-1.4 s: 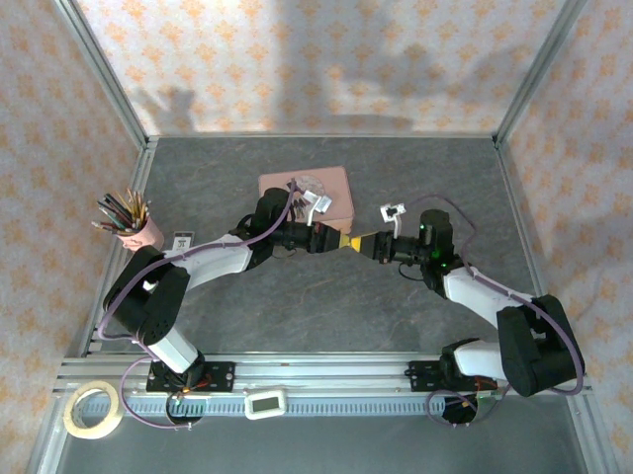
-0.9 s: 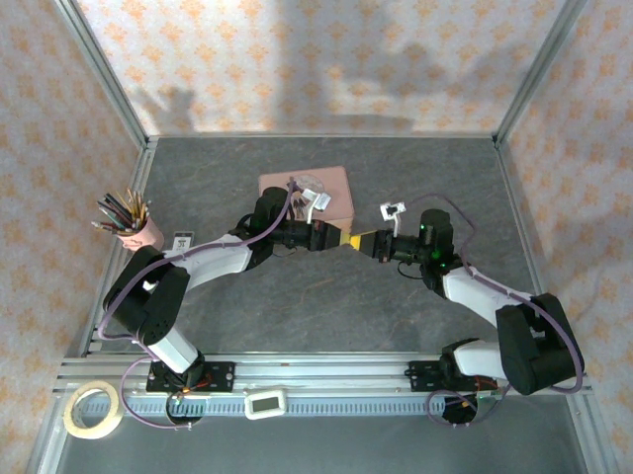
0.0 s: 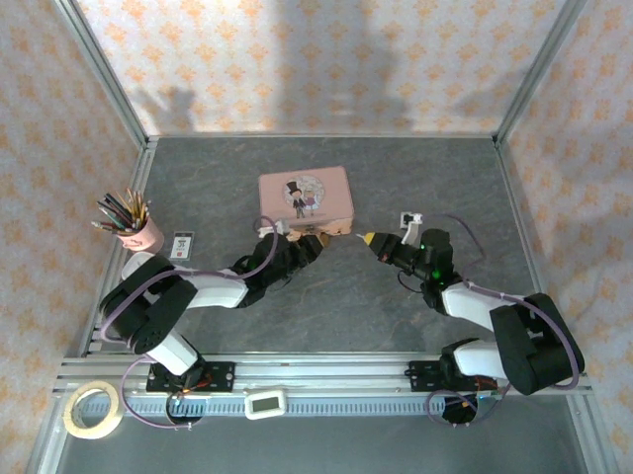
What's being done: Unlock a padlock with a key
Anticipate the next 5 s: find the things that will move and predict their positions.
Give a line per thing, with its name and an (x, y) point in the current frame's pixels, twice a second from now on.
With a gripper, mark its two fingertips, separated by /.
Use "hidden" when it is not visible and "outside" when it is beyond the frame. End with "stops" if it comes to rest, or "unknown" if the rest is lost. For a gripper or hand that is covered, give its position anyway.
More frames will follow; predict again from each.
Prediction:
pink tin box: (307, 201) (307, 201) (307, 200) (312, 198) (325, 195) (330, 194) (332, 194) (335, 198) (338, 201) (339, 204) (337, 207)
small brass padlock: (315, 240) (317, 238) (319, 236) (325, 233) (334, 229) (338, 227) (338, 228) (337, 230) (337, 232) (336, 235) (335, 241)
small silver key: (361, 236) (362, 235) (363, 234) (360, 238) (355, 238) (351, 236) (349, 234) (347, 233) (346, 232) (345, 235) (344, 242)
robot's left gripper: (312, 245)/(324, 238) (323, 239)/(336, 231) (332, 231)/(334, 230) (333, 230)/(334, 230) (340, 229)/(340, 229) (342, 229)/(342, 228) (342, 228)/(342, 228) (342, 228)/(342, 228) (347, 230)/(347, 230) (343, 233)/(343, 233) (341, 240)/(342, 239)
robot's right gripper: (366, 237)/(366, 237) (368, 232)/(368, 232) (369, 232)/(369, 232) (363, 246)/(363, 246) (358, 244)/(358, 244) (357, 236)/(357, 236) (354, 236)/(354, 236) (353, 236)/(353, 236) (351, 234)/(351, 234) (349, 239)/(349, 239) (348, 244)/(348, 244)

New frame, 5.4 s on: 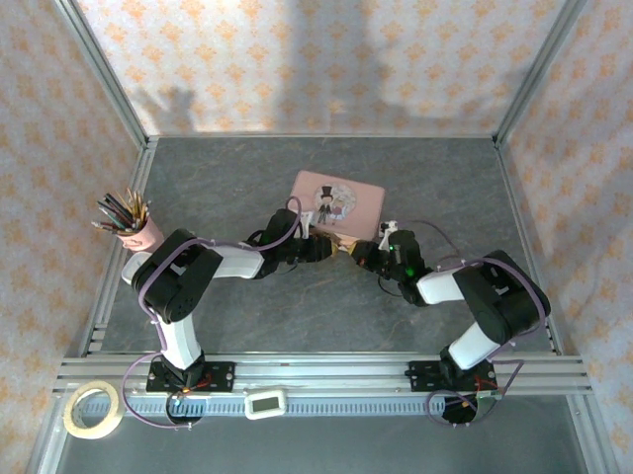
pink tin box: (336, 208) (334, 208) (333, 207) (336, 203) (340, 198) (340, 196) (340, 192) (344, 194) (349, 203) stops
small brass padlock: (334, 246) (335, 245) (336, 243) (341, 237) (346, 231) (346, 230) (343, 224) (332, 223) (326, 232) stops
small silver key: (343, 248) (349, 246) (354, 243) (360, 238) (368, 233) (384, 229) (390, 228) (389, 230) (387, 231) stops
robot's left gripper: (336, 244)/(339, 244) (321, 251)/(330, 248) (311, 233)/(321, 226) (336, 223)/(340, 219) (339, 222)/(348, 217) (347, 234)/(362, 228) (345, 219)/(352, 217) (338, 223)/(343, 223) (309, 228)/(325, 230) (321, 235)/(337, 236) (337, 230)/(340, 230)
robot's right gripper: (351, 249)/(351, 249) (355, 244)/(355, 244) (356, 240)/(356, 240) (357, 239)/(357, 239) (373, 231)/(373, 231) (391, 229)/(391, 229) (392, 229)/(392, 229) (390, 232)/(390, 232) (388, 232)/(388, 232) stops

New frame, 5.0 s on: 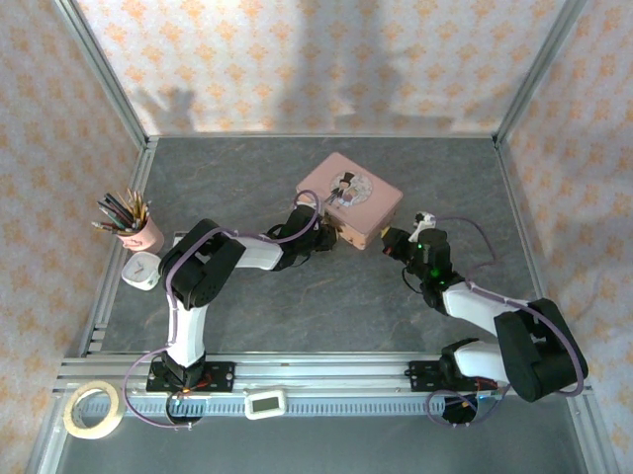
small brass padlock: (329, 230) (332, 239) (336, 242) (343, 234) (347, 226) (349, 230) stops
small silver key: (383, 229) (360, 235) (355, 229) (359, 218) (364, 241) stops
robot's left gripper: (337, 230)/(340, 230) (340, 239)/(342, 239) (345, 246)/(346, 245) (350, 233)/(350, 232) (354, 224)/(354, 223) (356, 230)/(356, 229) (357, 229)/(357, 228) stops
robot's right gripper: (384, 231)/(384, 231) (361, 236)/(361, 236) (357, 229)/(357, 229) (363, 217)/(363, 217) (369, 241)/(369, 241) stops

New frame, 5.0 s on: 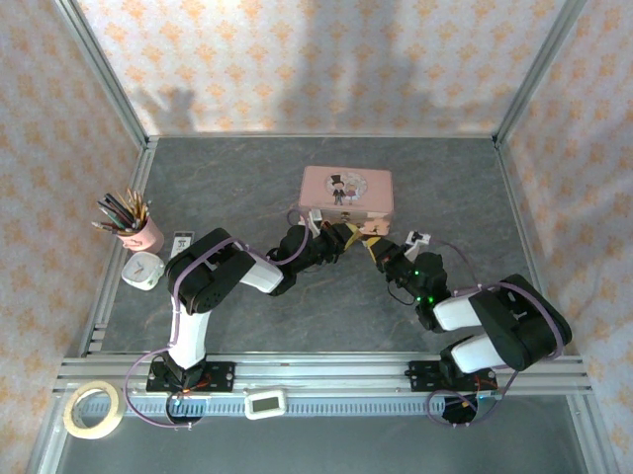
small brass padlock: (354, 229) (353, 227) (353, 225) (350, 228) (349, 228) (349, 228) (346, 223) (348, 219) (346, 225) (340, 242) (337, 245)
small silver key: (362, 241) (361, 239) (362, 237) (360, 238) (357, 237) (355, 235) (353, 231) (356, 227) (354, 233) (347, 252) (342, 255)
robot's left gripper: (361, 229)/(362, 228) (360, 227)/(360, 226) (361, 224)/(361, 224) (358, 227)/(358, 226) (357, 226)/(357, 225) (357, 227)/(357, 226) (353, 222)/(353, 222) (356, 217)/(356, 217) (352, 223)/(353, 223) (346, 241)/(347, 241) (341, 250)/(346, 245)
robot's right gripper: (367, 242)/(367, 242) (366, 241)/(366, 241) (366, 240)/(366, 240) (365, 240)/(365, 240) (360, 239)/(360, 239) (358, 237)/(358, 237) (354, 233)/(354, 233) (357, 229)/(357, 229) (356, 226)/(358, 233) (376, 228)/(386, 232) (382, 224)/(394, 226)

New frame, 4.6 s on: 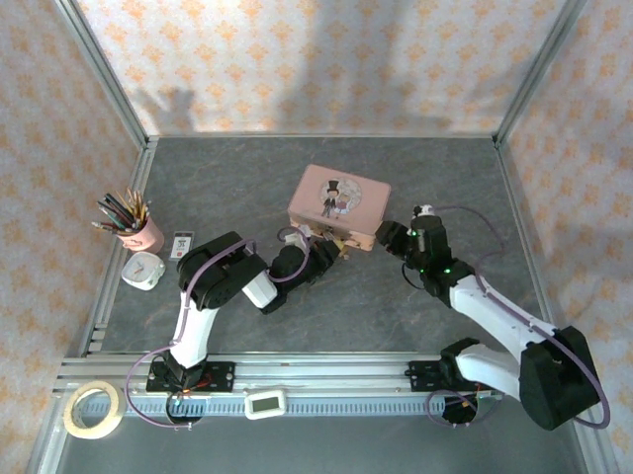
small brass padlock: (339, 246) (336, 245) (333, 244) (330, 243) (327, 242) (328, 241) (328, 238) (326, 240) (325, 243) (330, 249) (331, 248)
small silver key: (345, 256) (341, 254) (336, 253) (332, 252) (329, 251) (330, 250) (330, 247) (330, 249) (328, 253) (332, 259) (335, 259)
robot's left gripper: (346, 244)/(347, 243) (339, 251)/(347, 242) (312, 256)/(326, 242) (271, 214)/(298, 200) (256, 218)/(281, 205) (265, 215)/(287, 204) (271, 191)/(295, 183) (289, 194)/(307, 191) (287, 200)/(303, 196) (290, 205)/(306, 201) (289, 207)/(305, 203)
robot's right gripper: (378, 228)/(390, 232) (381, 224)/(393, 226) (360, 236)/(375, 235) (323, 255)/(342, 247) (329, 261)/(344, 253) (335, 252)/(339, 249) (334, 247)/(335, 245) (330, 248)/(330, 248) (326, 249)/(328, 248) (329, 263)/(339, 255) (334, 261)/(336, 260)

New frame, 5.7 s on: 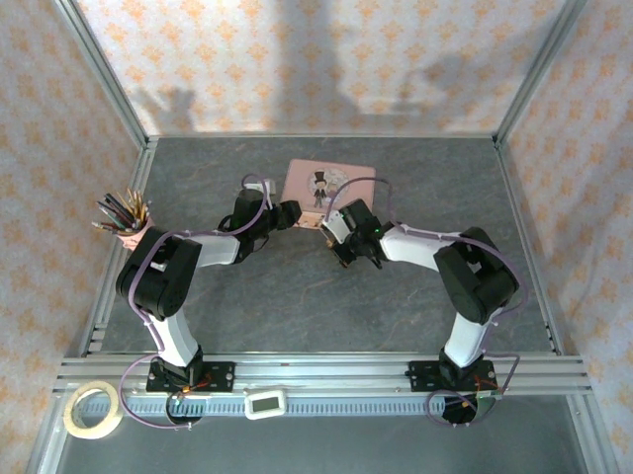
pink tin box: (327, 197) (324, 193) (317, 186) (305, 175) (306, 177) (307, 179) (306, 180) (307, 178) (306, 180) (306, 185) (307, 190)
small brass padlock: (329, 243) (328, 239) (323, 230) (316, 216) (315, 220) (315, 223) (315, 226) (318, 227) (312, 227) (302, 230) (302, 233)
small silver key: (335, 252) (334, 247) (329, 238) (322, 225) (321, 229) (319, 233) (318, 236) (322, 234) (318, 232) (309, 236) (308, 240)
robot's left gripper: (288, 204)/(303, 202) (286, 203)/(301, 201) (285, 202)/(300, 201) (293, 205)/(308, 205) (297, 221)/(308, 215) (301, 221)/(310, 213) (310, 213)/(316, 208) (315, 209)/(320, 205) (313, 207)/(318, 204) (293, 217)/(299, 212) (297, 217)/(302, 213)
robot's right gripper: (334, 249)/(334, 249) (335, 244)/(335, 244) (325, 238)/(325, 238) (322, 219)/(322, 219) (320, 231)/(320, 231) (315, 233)/(315, 233) (328, 188)/(339, 180) (325, 161)/(338, 155) (323, 165)/(337, 160) (325, 185)/(338, 184) (331, 182)/(348, 180)

